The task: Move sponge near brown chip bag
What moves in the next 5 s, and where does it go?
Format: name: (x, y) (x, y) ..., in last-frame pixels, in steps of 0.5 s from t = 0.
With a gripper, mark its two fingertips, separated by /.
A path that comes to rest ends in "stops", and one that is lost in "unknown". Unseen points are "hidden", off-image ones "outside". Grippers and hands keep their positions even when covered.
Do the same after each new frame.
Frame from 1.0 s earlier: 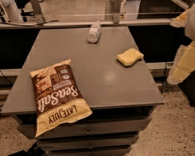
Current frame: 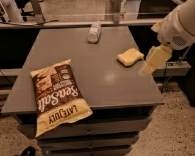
yellow sponge: (130, 57) (130, 57) (130, 57) (130, 57) (128, 57) (123, 51) (112, 52) (101, 63) (94, 72) (93, 74) (92, 77)
robot gripper with yellow fingers: (142, 74)/(152, 28) (127, 70)/(141, 34) (121, 68)/(137, 43) (121, 66)/(133, 48) (120, 63)/(127, 51) (117, 57)/(122, 46) (108, 58)/(111, 46) (97, 70)/(100, 56) (91, 80)/(94, 66) (88, 81)/(91, 67) (86, 83)/(89, 68)

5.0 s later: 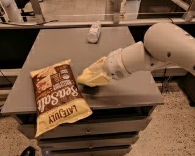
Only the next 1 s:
robot gripper with yellow fingers: (86, 83)/(89, 68) (88, 93)/(95, 58) (95, 94)/(102, 54)

